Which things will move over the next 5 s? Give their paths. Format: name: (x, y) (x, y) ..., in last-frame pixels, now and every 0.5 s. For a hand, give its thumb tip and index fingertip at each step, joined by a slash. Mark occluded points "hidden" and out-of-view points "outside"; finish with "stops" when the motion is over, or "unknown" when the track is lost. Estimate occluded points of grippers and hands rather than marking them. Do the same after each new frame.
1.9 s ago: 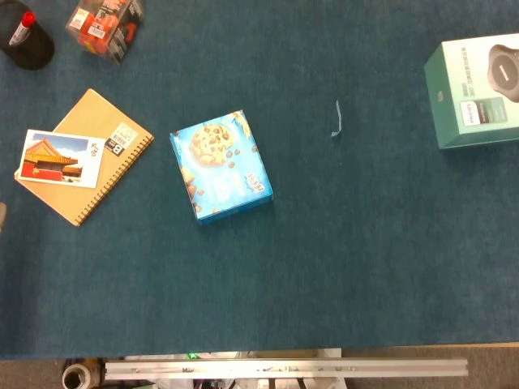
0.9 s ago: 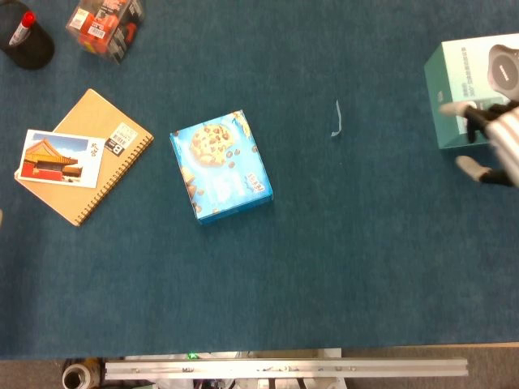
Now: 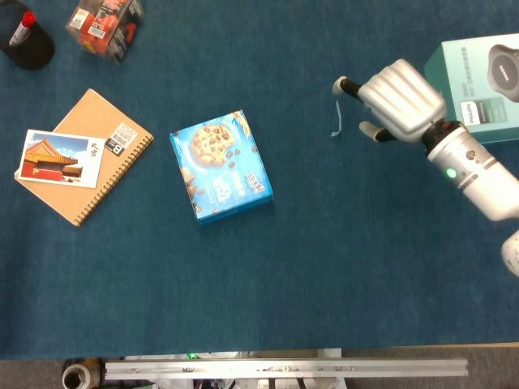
light blue sticky note strip: (339, 119) (339, 119) (339, 119) (339, 119) (339, 119) (339, 119) (338, 119) (337, 118) (322, 117) (277, 118) (240, 142)
right robot hand: (362, 126)/(337, 91) (392, 113)/(370, 77) (366, 112)/(349, 89) (348, 122)/(334, 105) (346, 127)/(333, 111) (343, 127)/(331, 113) (340, 126)/(330, 116) (338, 124)/(330, 118) (321, 122)/(315, 117) (275, 121)/(271, 115) (238, 146)/(233, 140)

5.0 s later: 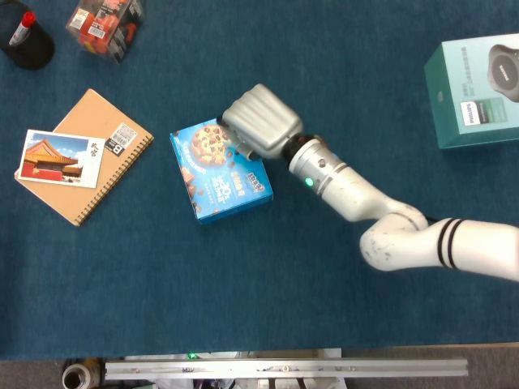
light blue sticky note strip: (240, 142) (226, 152) (227, 158) (231, 150) (236, 154) (230, 159) stops
left robot hand: outside outside outside outside outside outside outside (73, 196)/(100, 137) (123, 169)/(158, 129) (158, 185)/(197, 151) (173, 190)/(213, 159)
right robot hand: (238, 146)/(233, 140) (225, 155)/(221, 150) (225, 160)/(219, 155) (225, 153)/(220, 147) (230, 160)/(225, 153) (235, 166)/(225, 156) (268, 134)/(258, 120) (371, 119)/(369, 111) (432, 118)/(433, 111) (475, 134)/(476, 126) (481, 135)/(482, 128)

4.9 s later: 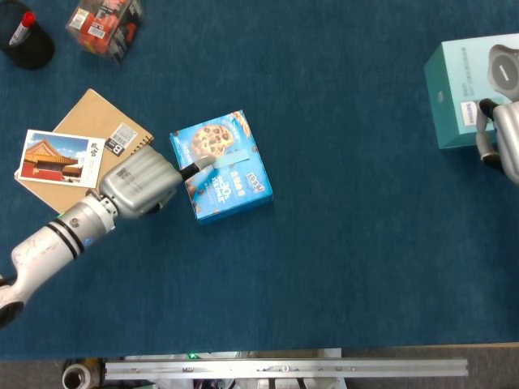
light blue sticky note strip: (230, 159) (226, 157) (220, 159) (218, 160) stops
right robot hand: (480, 135)/(481, 128) (485, 135)/(486, 127) (490, 133)/(490, 126) (492, 132)/(493, 126) (493, 132)/(494, 126) (495, 132)/(496, 126) (498, 132)/(499, 126) (500, 132)/(501, 126) (504, 132)/(505, 126) (507, 132)/(508, 126) (509, 132)/(511, 126)

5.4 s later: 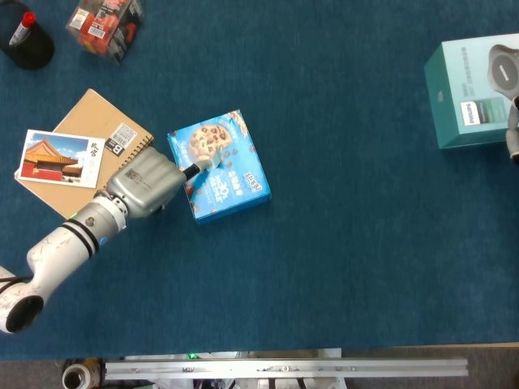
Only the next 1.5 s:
left robot hand: (173, 193)/(210, 163) (149, 180)/(180, 143) (77, 171)/(91, 113) (32, 182)/(18, 111)

